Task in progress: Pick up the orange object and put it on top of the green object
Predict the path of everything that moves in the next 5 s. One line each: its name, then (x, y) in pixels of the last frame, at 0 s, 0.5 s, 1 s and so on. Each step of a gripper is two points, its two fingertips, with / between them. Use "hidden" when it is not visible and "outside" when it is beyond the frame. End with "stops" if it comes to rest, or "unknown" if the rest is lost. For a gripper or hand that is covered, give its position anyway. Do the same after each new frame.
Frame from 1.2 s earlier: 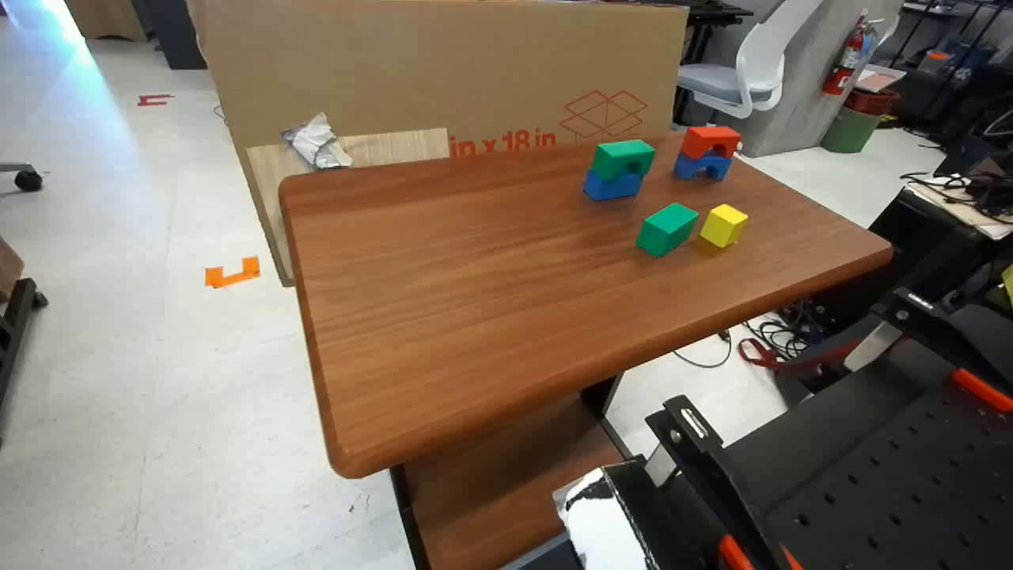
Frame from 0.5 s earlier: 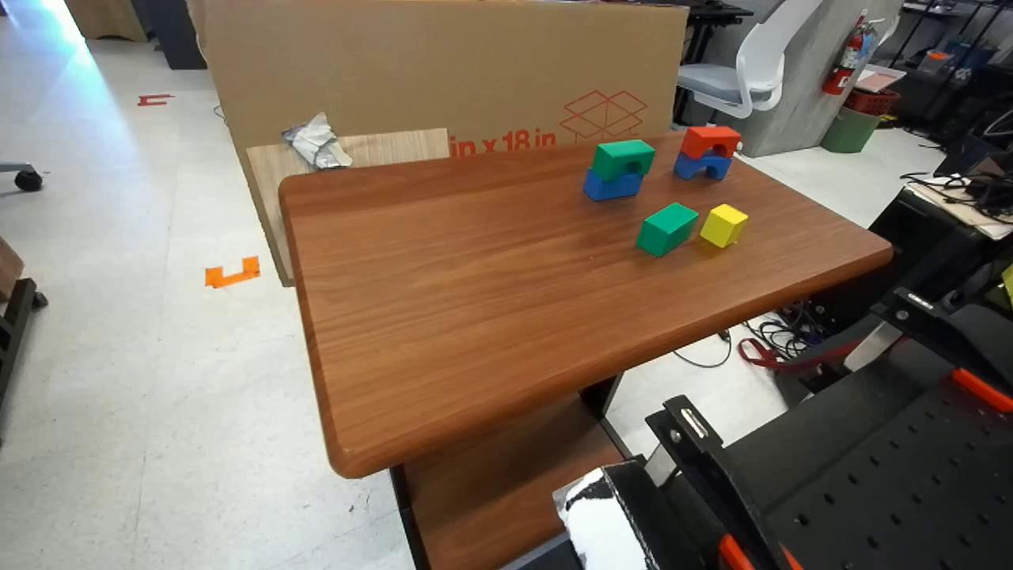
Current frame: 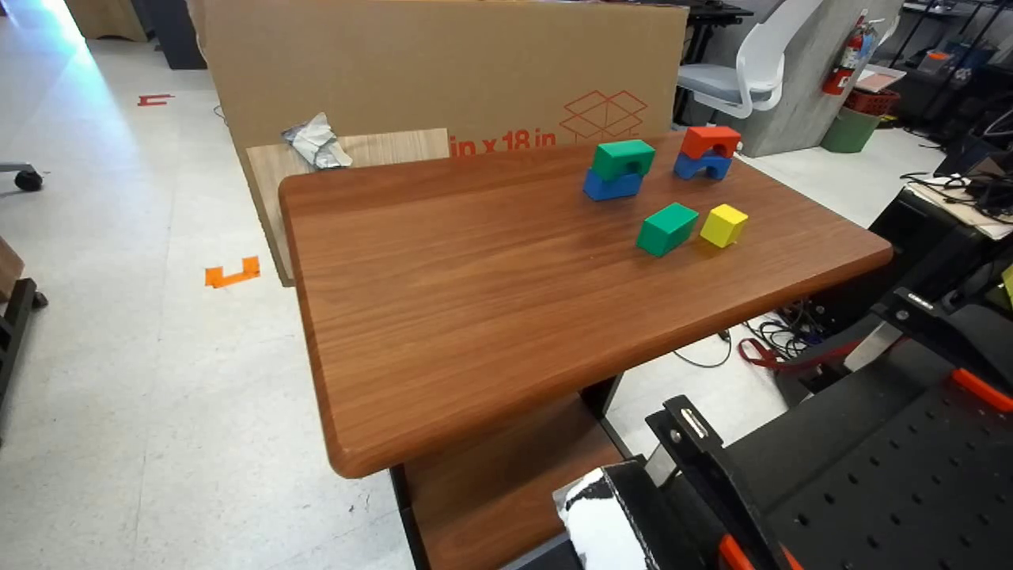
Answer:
orange arch block: (711, 142) (711, 142) (711, 142) (711, 142) (711, 142) (711, 142) (711, 142) (711, 142) (714, 135) (718, 119) (709, 140)
gripper: outside outside outside (830, 6)/outside (808, 63)/(742, 60) (780, 98)/(723, 102) (753, 122)/(704, 132) (735, 135)/(700, 144) (736, 130)/(704, 139) (740, 110)/(709, 119) (721, 131)/(694, 146)

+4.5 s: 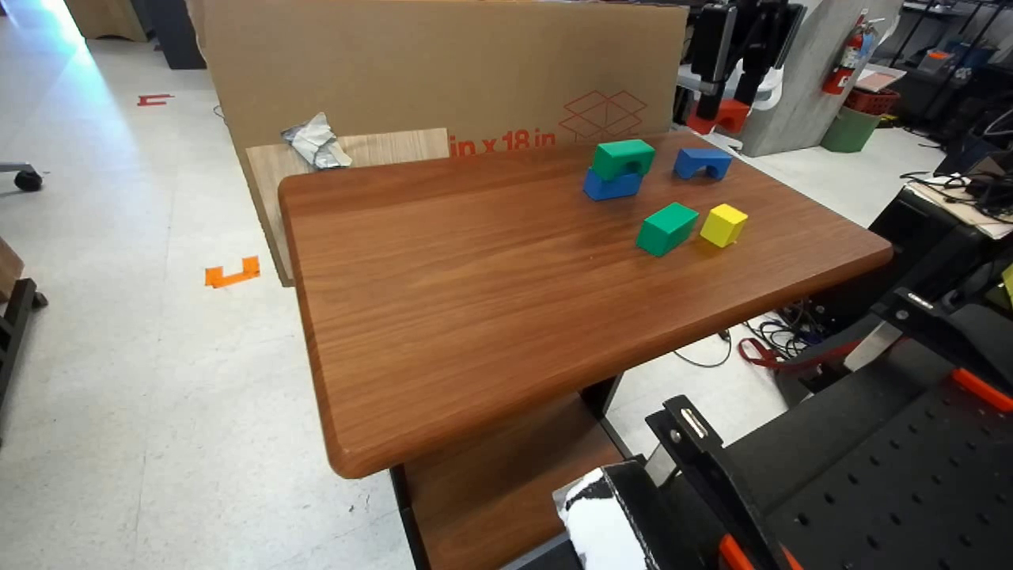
orange arch block: (719, 117) (709, 138) (700, 160) (696, 177) (695, 186) (697, 194) (697, 200) (692, 201) (685, 201) (676, 204) (677, 204)
gripper: (740, 110)/(709, 119) (722, 130)/(695, 144) (713, 148)/(686, 167) (714, 163)/(690, 186) (711, 170)/(689, 198) (715, 174)/(695, 203) (716, 181)/(697, 211) (708, 180)/(689, 211) (706, 179)/(686, 209) (693, 183)/(672, 213) (696, 184)/(672, 213)

